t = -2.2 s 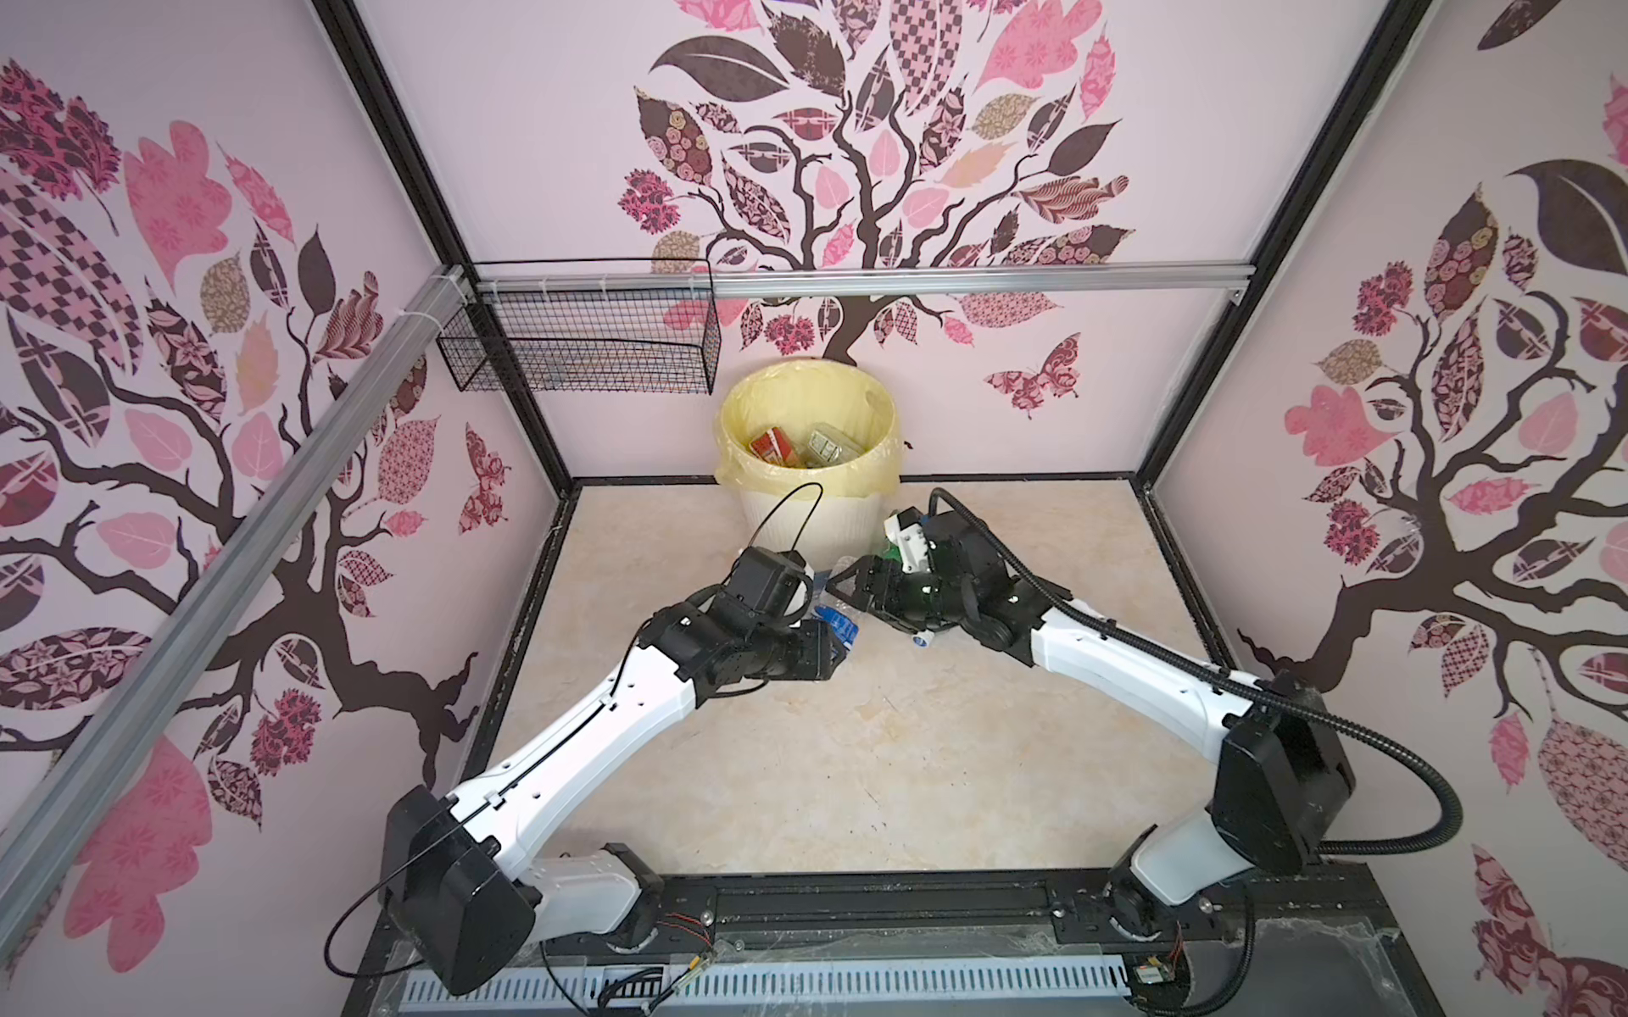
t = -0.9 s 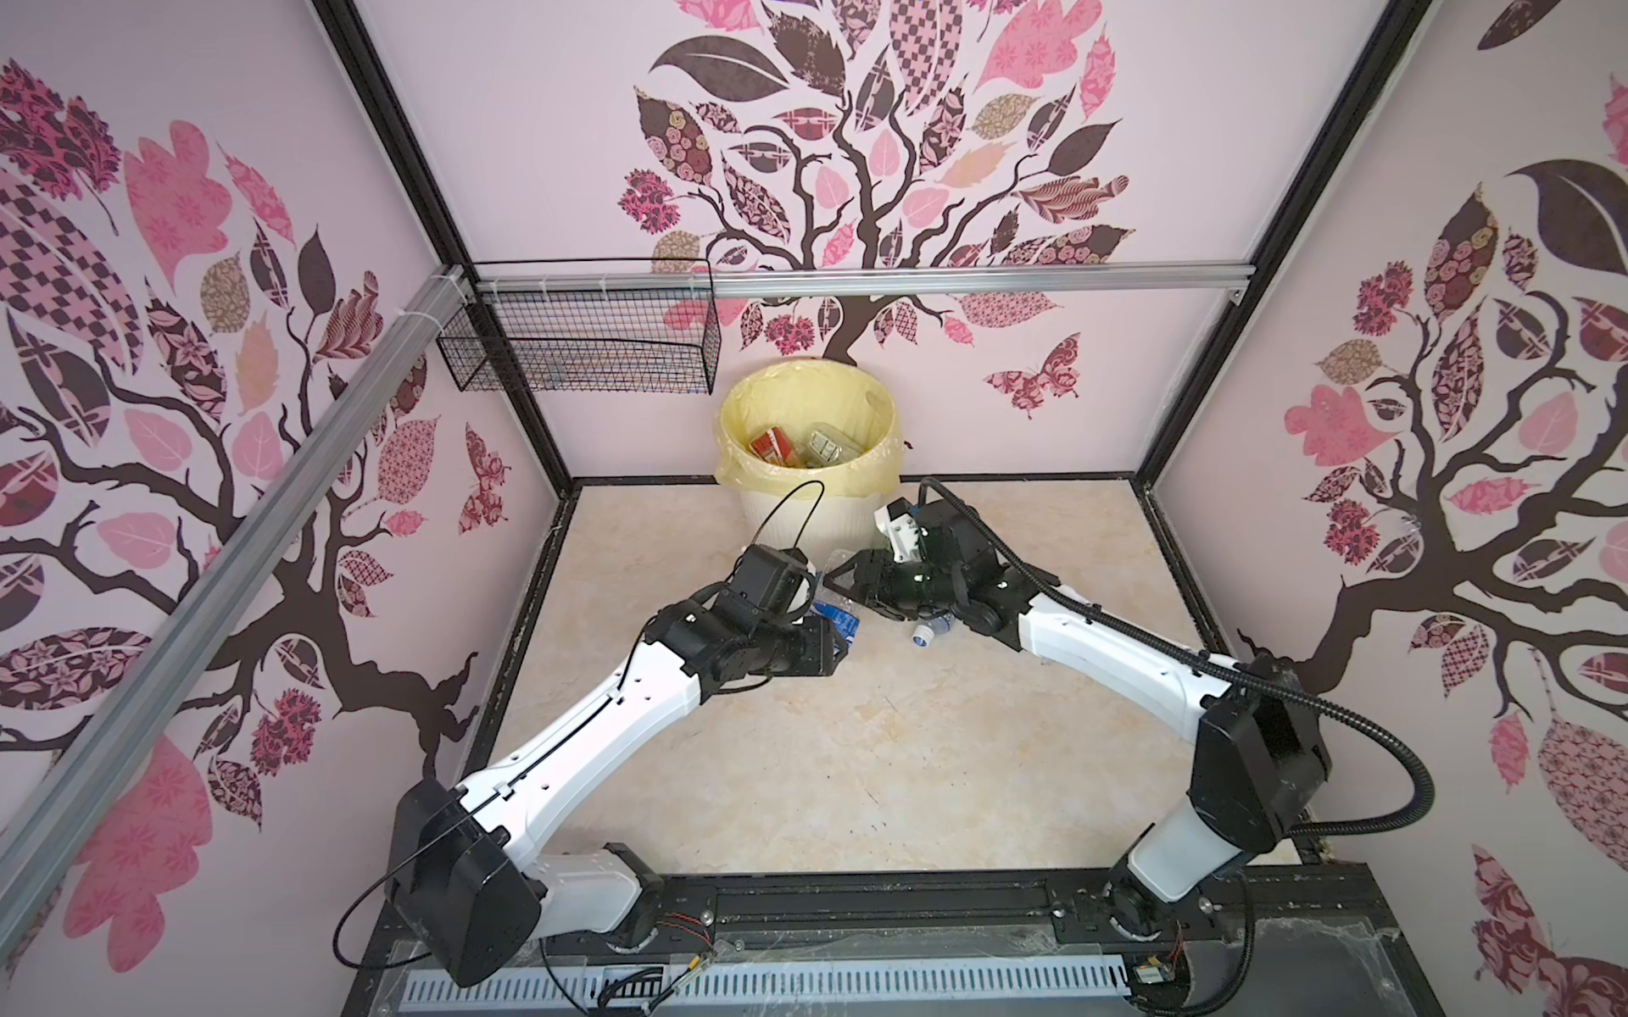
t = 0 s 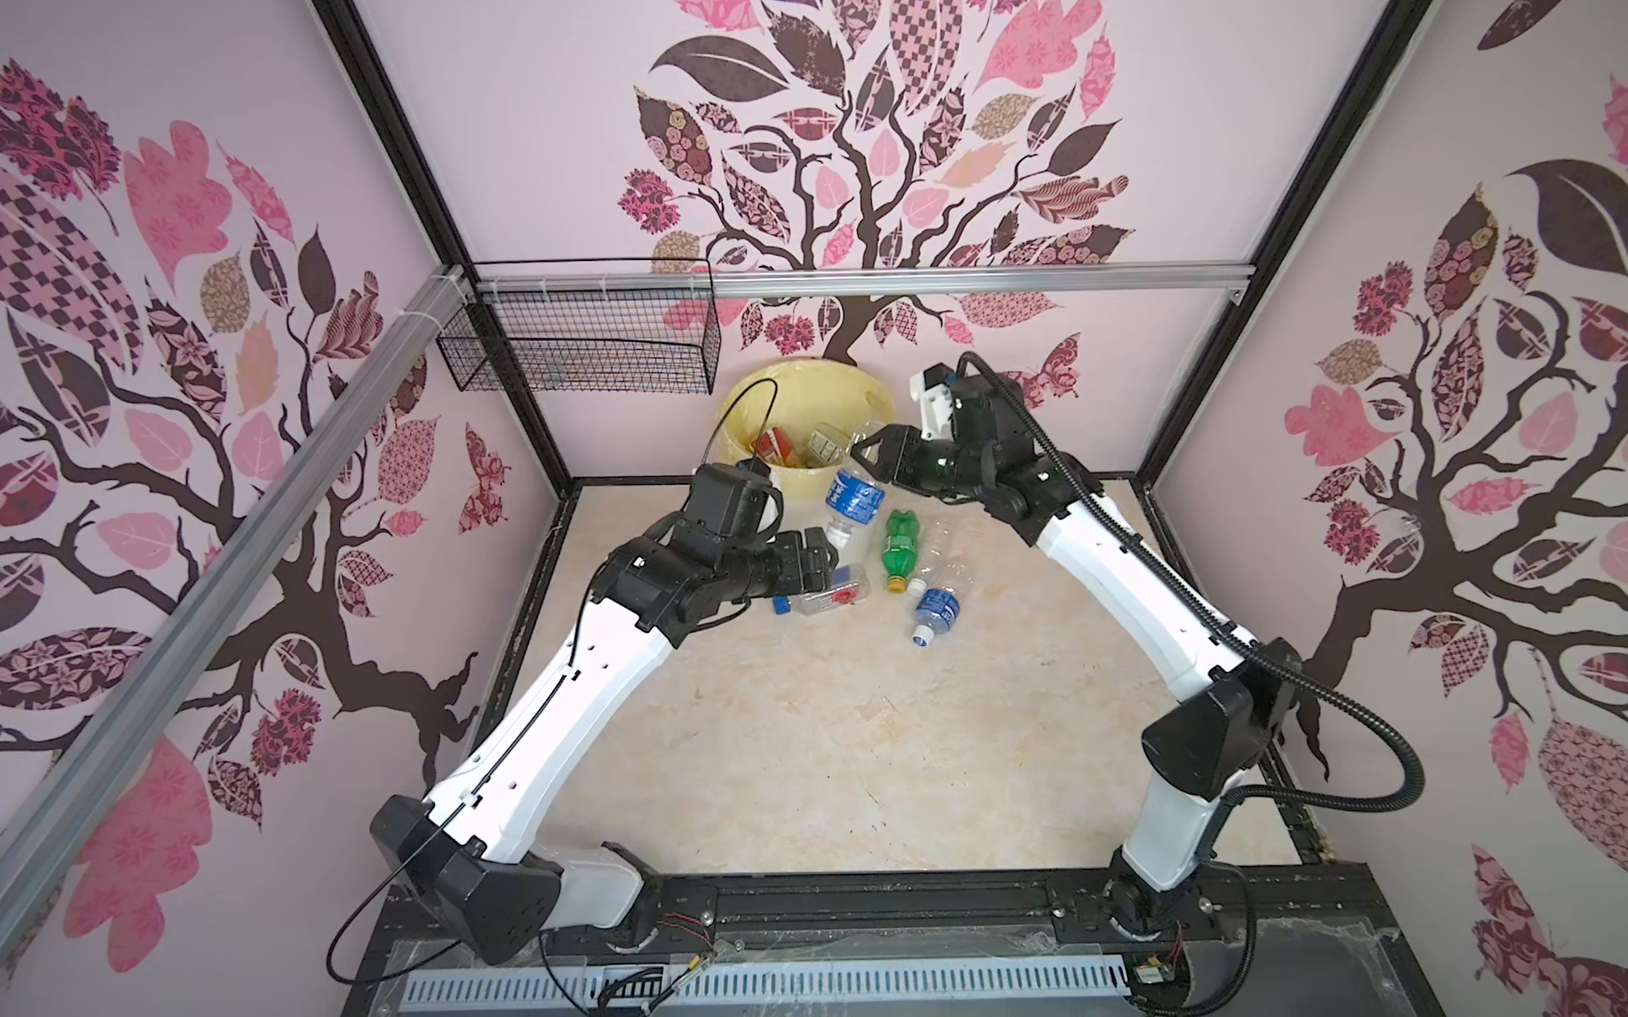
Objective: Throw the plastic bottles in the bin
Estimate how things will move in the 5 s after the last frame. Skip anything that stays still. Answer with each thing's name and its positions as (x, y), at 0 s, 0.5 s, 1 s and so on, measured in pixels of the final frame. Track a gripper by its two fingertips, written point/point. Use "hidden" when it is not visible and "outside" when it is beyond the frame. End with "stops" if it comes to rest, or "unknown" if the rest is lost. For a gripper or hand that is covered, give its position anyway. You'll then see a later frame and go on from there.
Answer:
blue-label bottle with white cap: (860, 491) (893, 348) (872, 357) (832, 425) hidden hidden hidden hidden hidden hidden hidden
robot's left gripper: (774, 565)/(835, 557) (760, 492)/(829, 473) (726, 484)/(786, 447) (727, 511)/(786, 474) (715, 532)/(774, 494) (724, 557)/(780, 518) (727, 605)/(783, 572) (743, 624)/(799, 603) (743, 616)/(785, 583) (773, 610)/(807, 574) (806, 624)/(845, 595)
robot's right gripper: (850, 451)/(874, 460) (893, 303)/(920, 312) (891, 273)/(916, 282) (828, 354)/(873, 376) (853, 323)/(901, 346) (866, 433)/(918, 451) (902, 501)/(957, 515) (901, 558)/(954, 575) stops

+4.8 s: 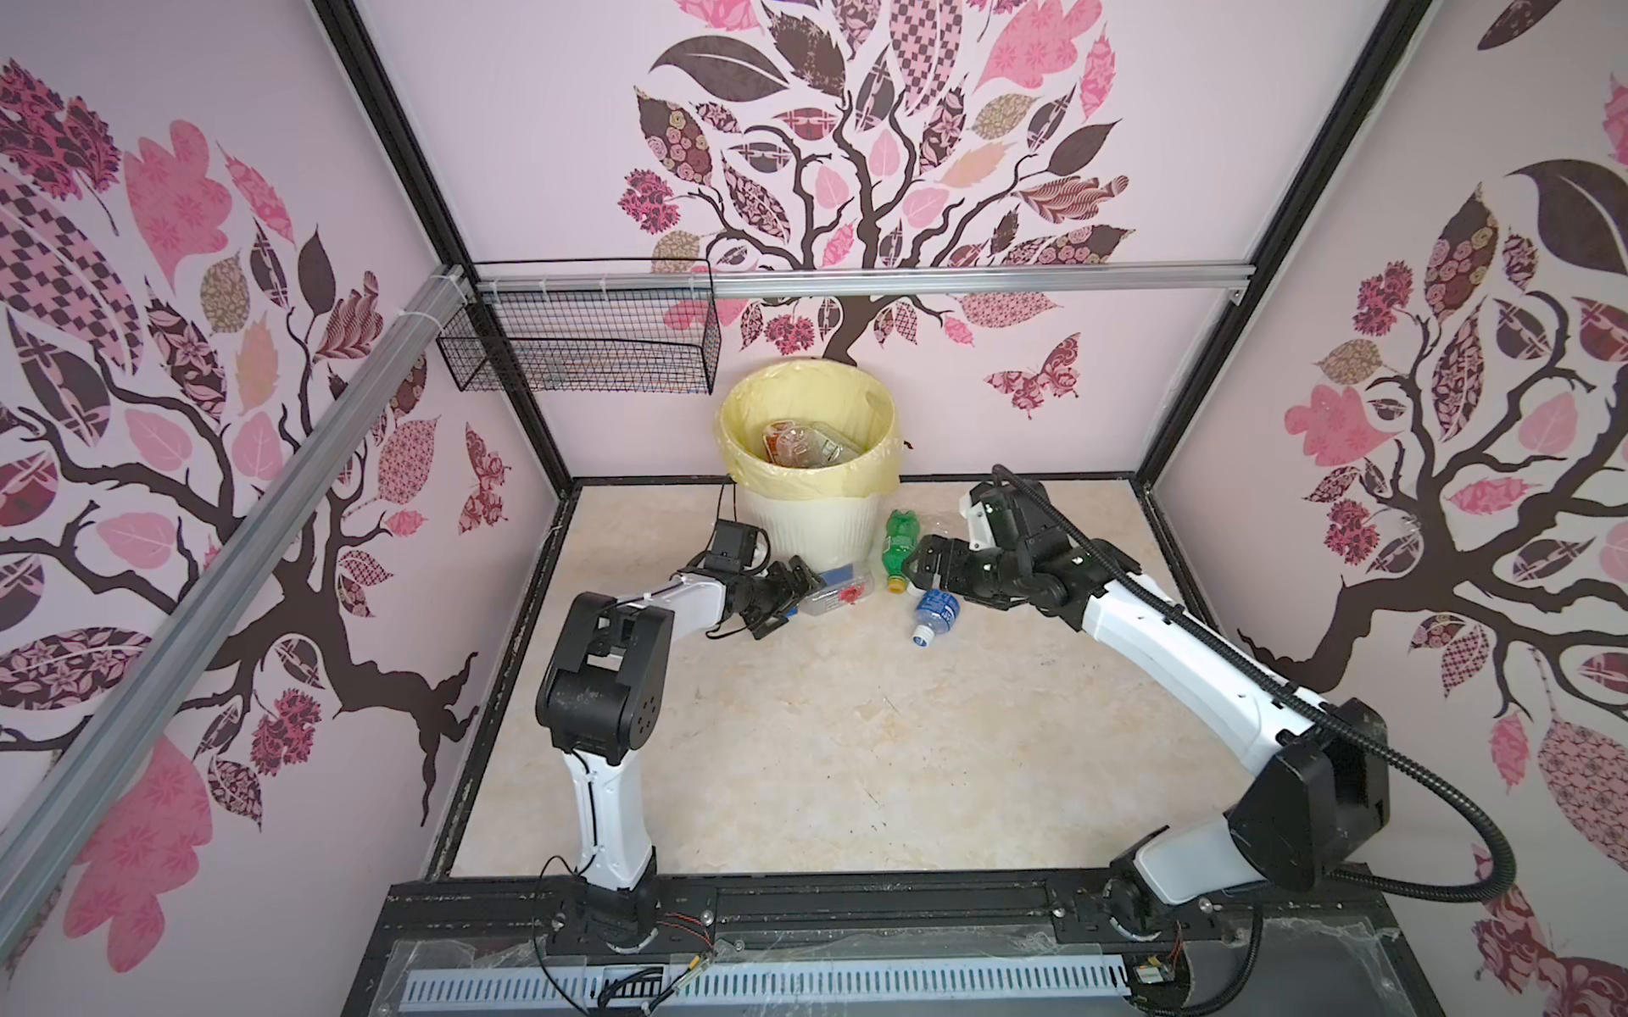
square bottle with blue cap: (829, 590) (845, 587) (850, 584) (852, 582) (852, 582) (850, 582) (849, 579) (853, 577) (855, 574) (855, 563) (859, 515)
robot's left gripper: (787, 616)/(823, 583) (836, 639)/(880, 617) (804, 608)/(857, 599) (803, 608)/(848, 606) (821, 619)/(848, 621) (836, 623)/(852, 624) (818, 627)/(835, 627) (837, 622)/(855, 622) (835, 623)/(854, 623) (832, 620)/(851, 621) (802, 586)/(849, 584)
robot's right gripper: (904, 565)/(957, 581) (905, 564)/(959, 580) (910, 563)/(964, 579) (915, 563)/(970, 579) (917, 566)/(972, 583) (919, 565)/(973, 582) (915, 568)/(967, 591) (897, 543)/(938, 575) (876, 527)/(905, 558) (849, 538)/(872, 561) (857, 483)/(877, 496)

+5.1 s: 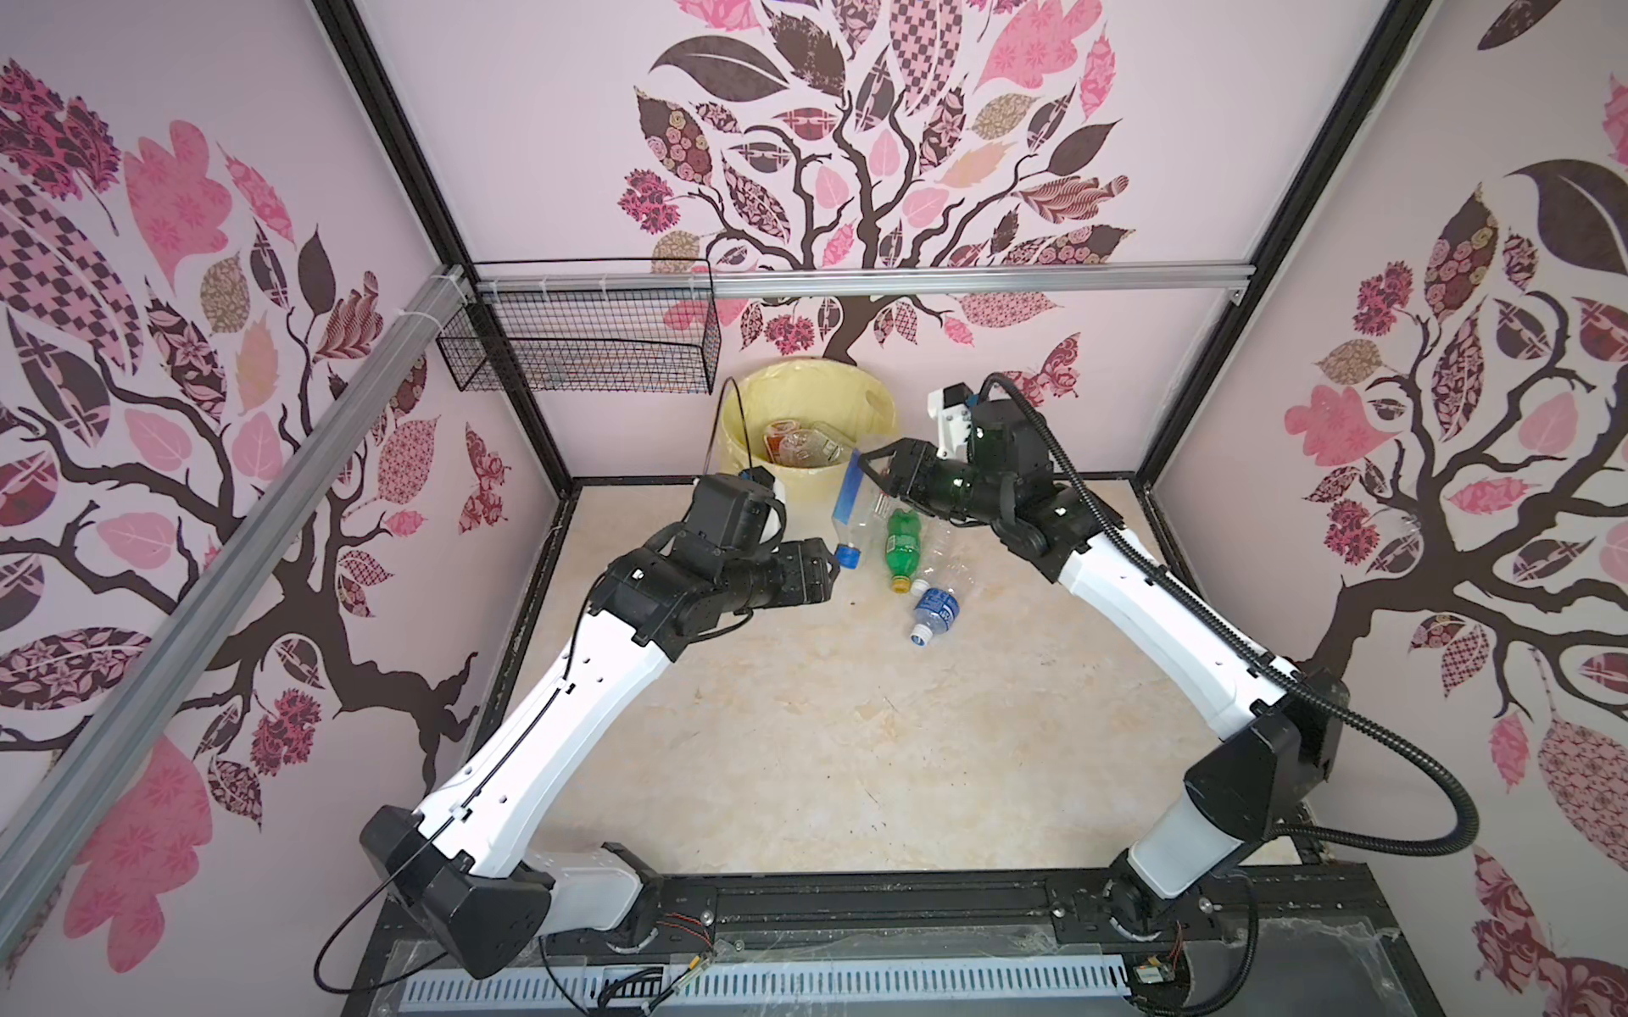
square bottle with blue cap: (860, 506) (912, 338) (898, 346) (846, 417) (811, 440) stops
robot's left gripper: (783, 573)/(838, 567) (769, 510)/(838, 488) (756, 508)/(827, 487) (746, 515)/(817, 493) (749, 529)/(817, 504) (772, 558)/(834, 530) (811, 604)/(872, 584) (806, 632)/(869, 617) (799, 637)/(863, 630) (796, 636)/(860, 632) (774, 641)/(840, 632)
robot's right gripper: (861, 459)/(882, 472) (913, 294)/(948, 300) (917, 228)/(959, 235) (853, 307)/(914, 317) (879, 317)/(943, 332) (920, 442)/(985, 457) (949, 562)/(1011, 580) (926, 591)/(982, 614) (913, 600)/(962, 617) (915, 607)/(953, 616) (929, 630)/(964, 637)

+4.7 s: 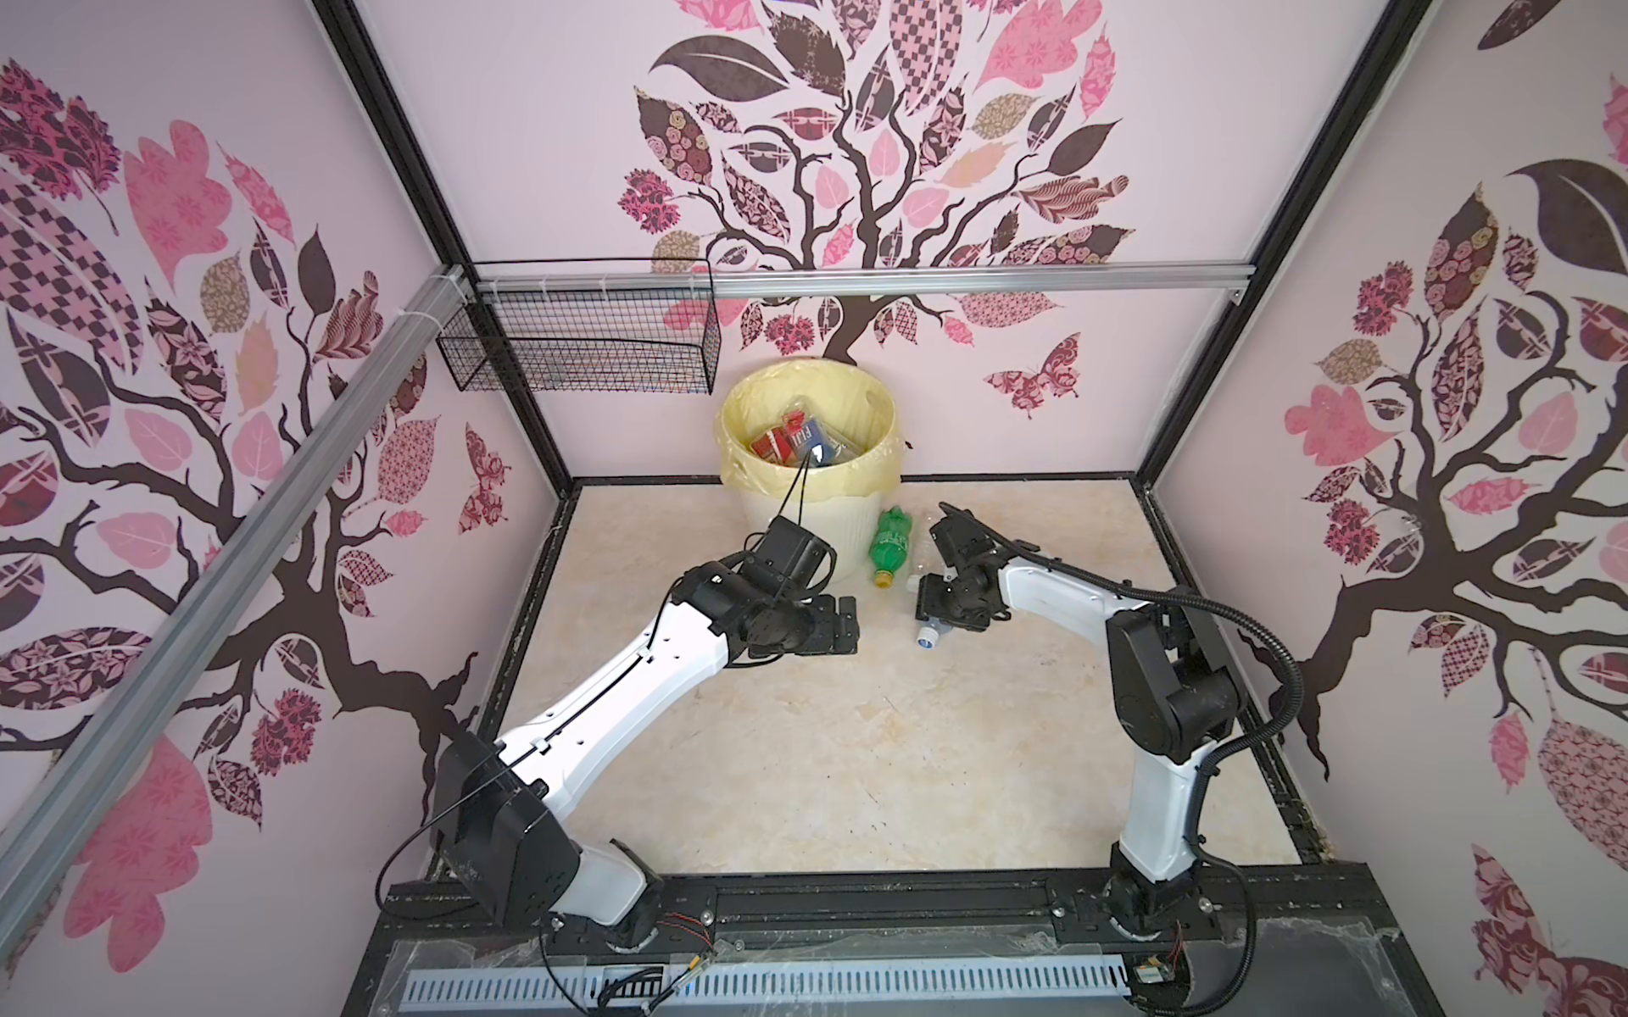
blue-label bottle with white cap: (941, 608) (950, 626) (953, 633) (939, 612) (915, 592) (894, 589) (887, 584) (835, 521) (785, 371) (782, 290) (831, 362)
robot's left gripper: (791, 637)/(856, 634) (761, 631)/(828, 622) (753, 609)/(821, 606) (787, 600)/(850, 581) (832, 587)/(880, 548) (863, 586)/(904, 552) (870, 582)/(900, 557) (815, 536)/(841, 511) (756, 350)/(788, 327) (743, 251)/(780, 235) (795, 369)/(852, 346)
robot's right gripper: (920, 612)/(955, 620) (937, 646)/(971, 653) (941, 639)/(975, 645) (918, 632)/(951, 630) (901, 620)/(931, 615) (879, 615)/(905, 607) (882, 612)/(908, 604) (876, 606)/(924, 586) (879, 462)/(944, 454) (911, 430)/(973, 438) (917, 452)/(978, 459)

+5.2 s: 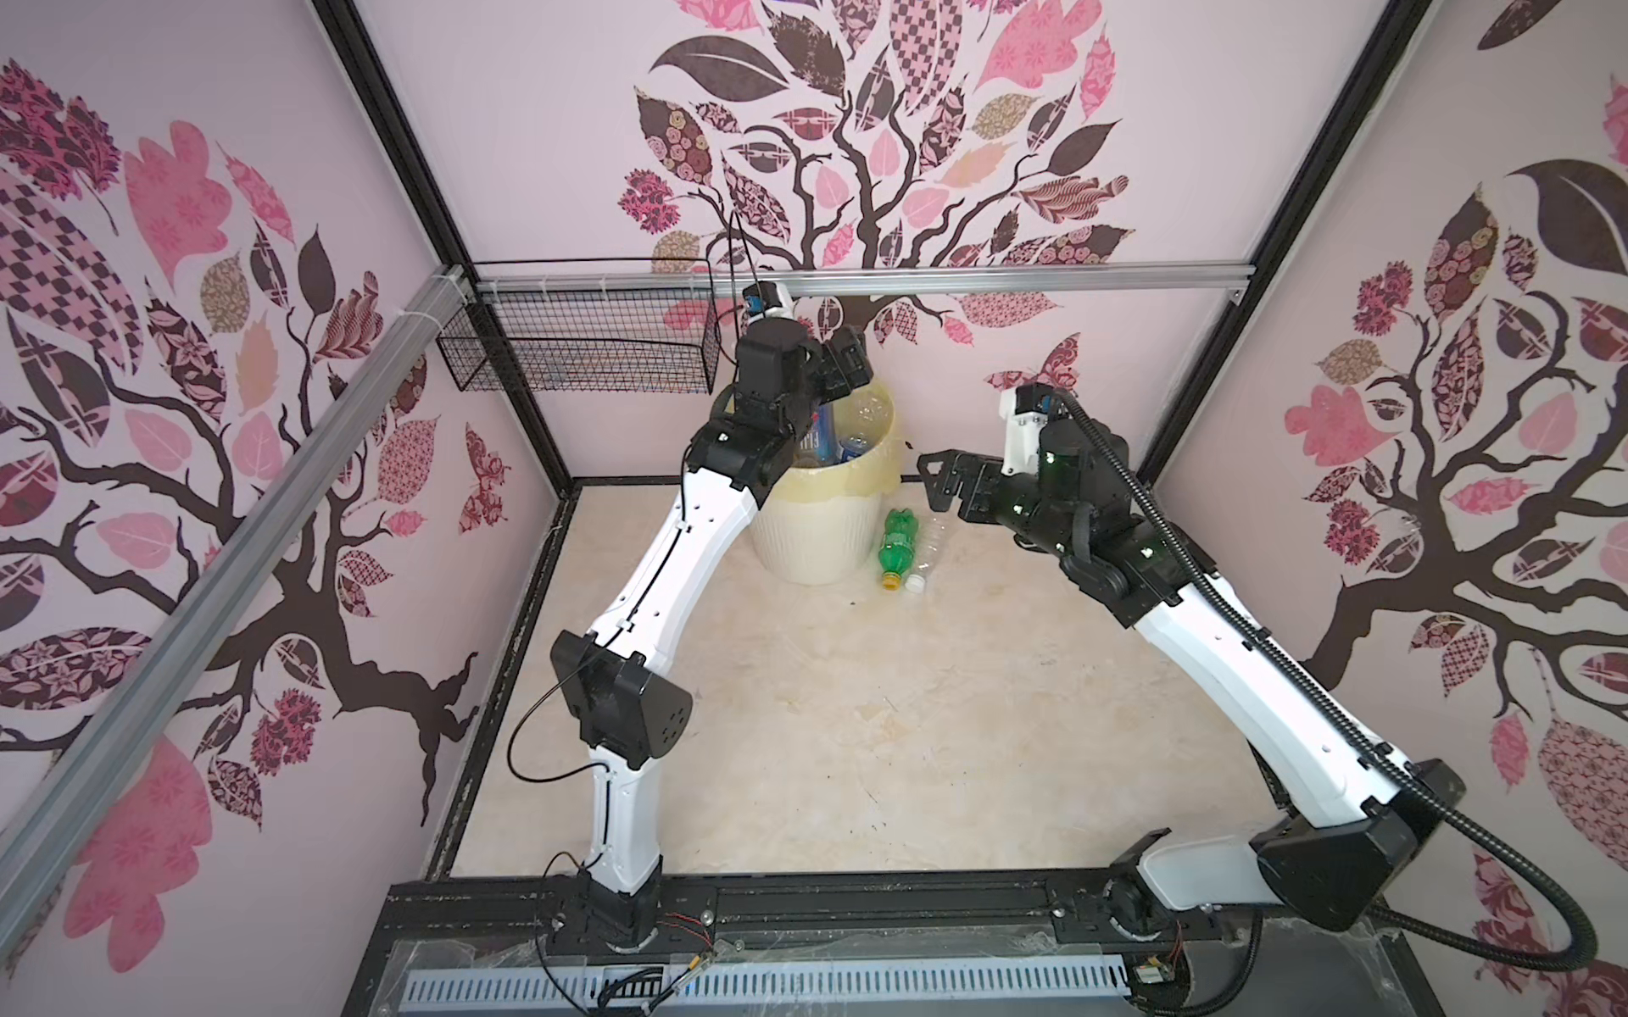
clear unlabelled bottle: (928, 552) (928, 552) (928, 552) (928, 552) (927, 552) (928, 552) (927, 555) (912, 577) (904, 603) (910, 615) (922, 601)
green bottle with yellow cap: (898, 547) (898, 547) (898, 547) (898, 547) (894, 547) (888, 552) (880, 561) (864, 583) (852, 604) stops
robot's left gripper: (794, 354)/(854, 329) (749, 399)/(815, 373) (745, 520)/(808, 500) (771, 602)/(828, 586) (776, 616)/(834, 604) (774, 622)/(832, 613) (773, 621)/(832, 612) (771, 621)/(830, 611) (768, 635)/(826, 623) (763, 649)/(821, 636) (782, 656)/(839, 646)
robot's right gripper: (920, 461)/(980, 469) (922, 489)/(981, 504) (932, 513)/(991, 534) (928, 531)/(979, 553) (912, 497)/(955, 519) (906, 515)/(944, 534) (898, 519)/(933, 537) (884, 544)/(917, 560) (881, 577)/(914, 594) (899, 596)/(927, 609) (912, 572)/(939, 585)

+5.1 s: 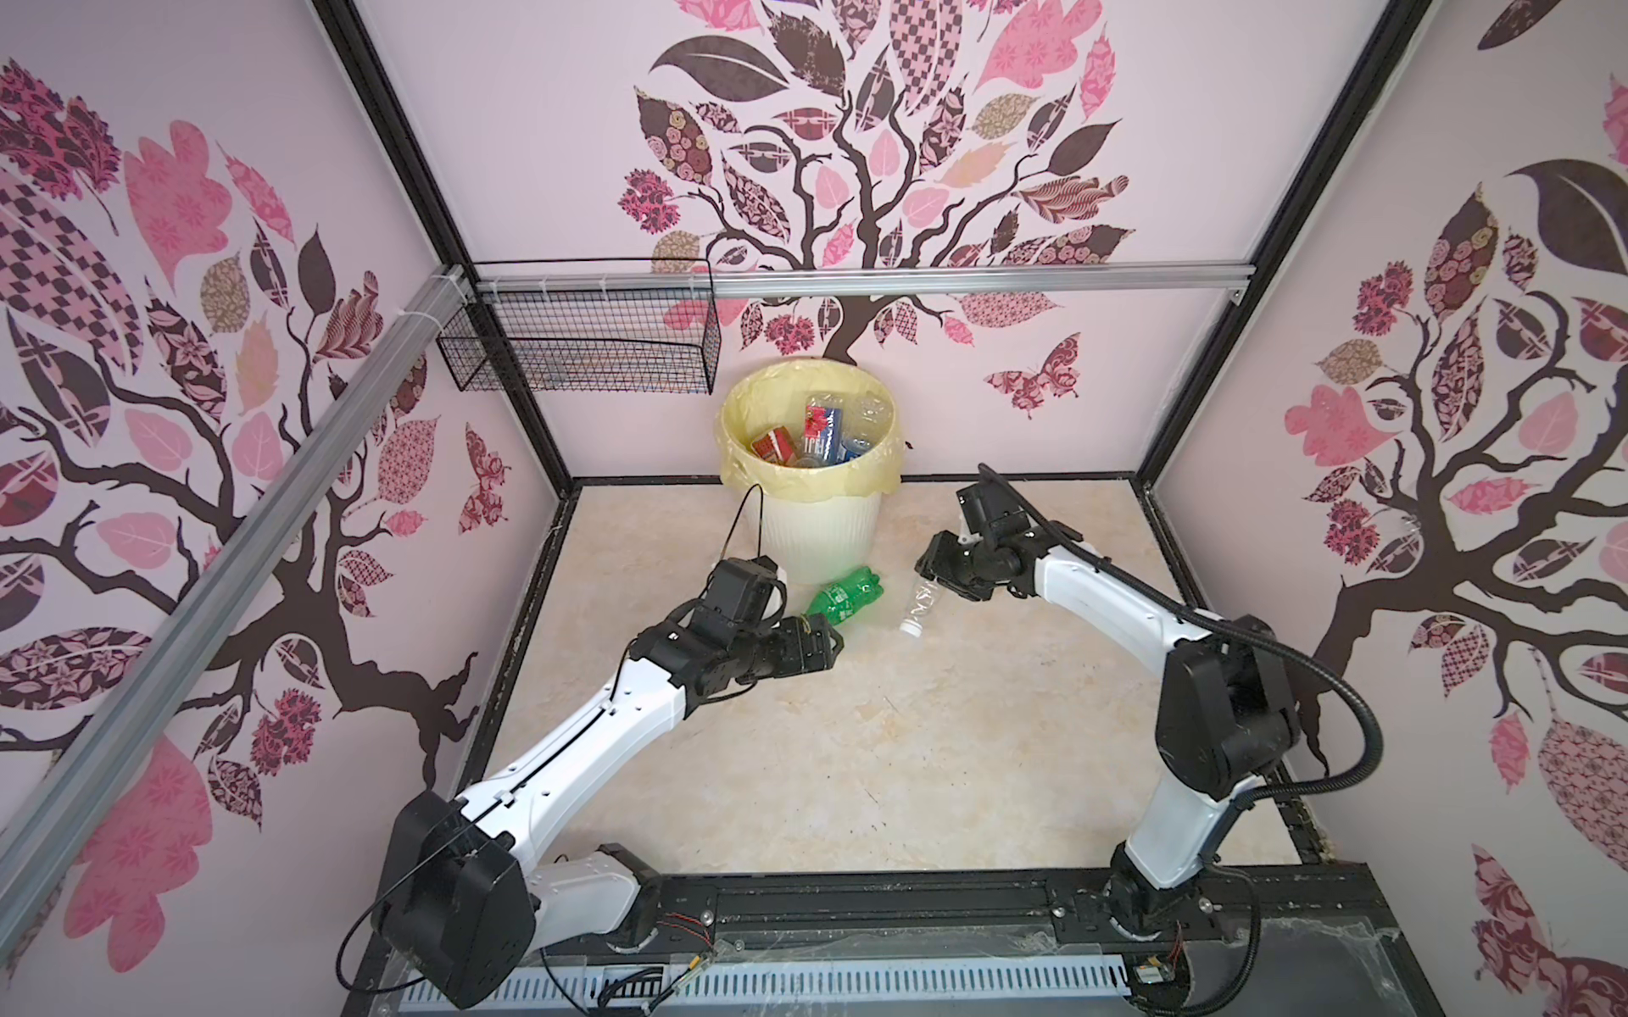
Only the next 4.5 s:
clear unlabelled bottle: (923, 597) (926, 590) (912, 570) (908, 558) (893, 545) (832, 474) (780, 339) (769, 280) (820, 382) (847, 430)
robot's left gripper: (786, 656)/(842, 645) (842, 631)/(898, 627) (860, 622)/(902, 623) (880, 599)/(905, 600) (878, 598)/(897, 599) (805, 539)/(826, 538) (781, 402)/(805, 397) (764, 331)/(789, 325) (750, 390)/(812, 366) (730, 397)/(796, 371)
robot's right gripper: (916, 567)/(942, 580) (914, 558)/(939, 574) (902, 533)/(926, 551) (895, 525)/(917, 543) (888, 522)/(917, 546) (885, 467)/(929, 503) (899, 395)/(940, 434) (904, 385)/(947, 423) (913, 392)/(956, 429) (905, 426)/(949, 462)

